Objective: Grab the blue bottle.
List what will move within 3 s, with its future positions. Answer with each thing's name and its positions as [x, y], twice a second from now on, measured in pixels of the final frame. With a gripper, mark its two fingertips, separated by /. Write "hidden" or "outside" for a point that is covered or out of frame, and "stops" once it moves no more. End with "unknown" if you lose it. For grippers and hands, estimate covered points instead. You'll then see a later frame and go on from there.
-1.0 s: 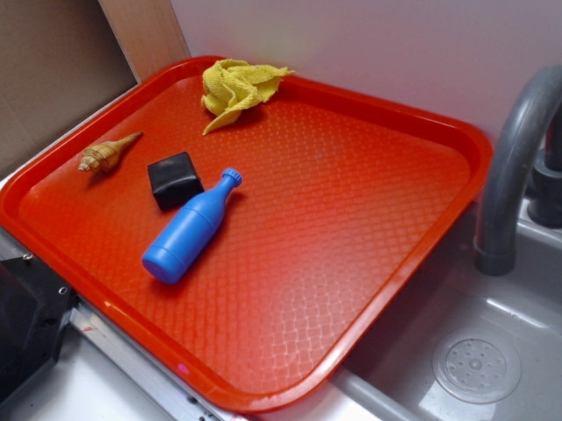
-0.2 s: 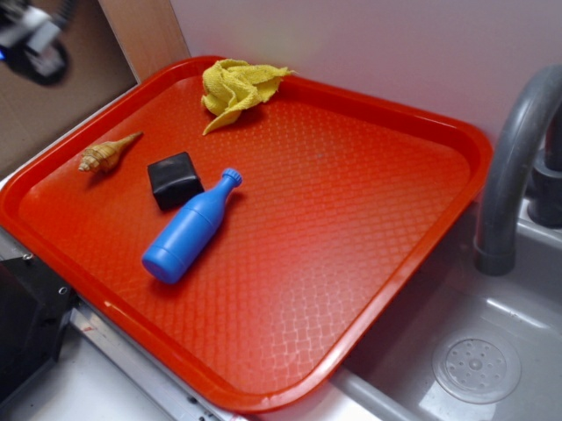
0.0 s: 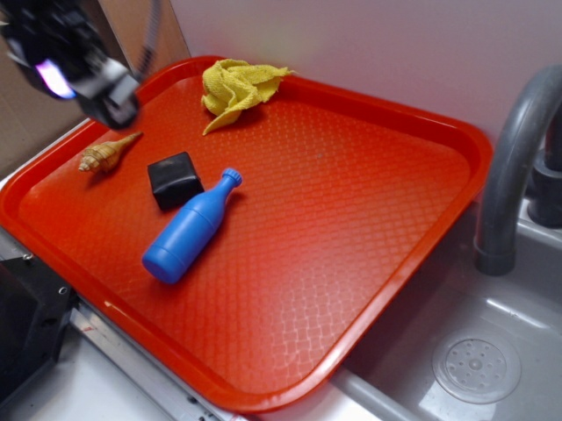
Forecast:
blue plastic bottle: [189, 230] [189, 230] [189, 230] [188, 230] [187, 230] [180, 212] [170, 99]
robot's right gripper: [74, 85]/[119, 110] [153, 179]/[198, 216] [169, 214]/[210, 253] [175, 226]/[215, 266] [179, 228]/[212, 261] [178, 218]/[210, 253] [165, 105]/[196, 139]

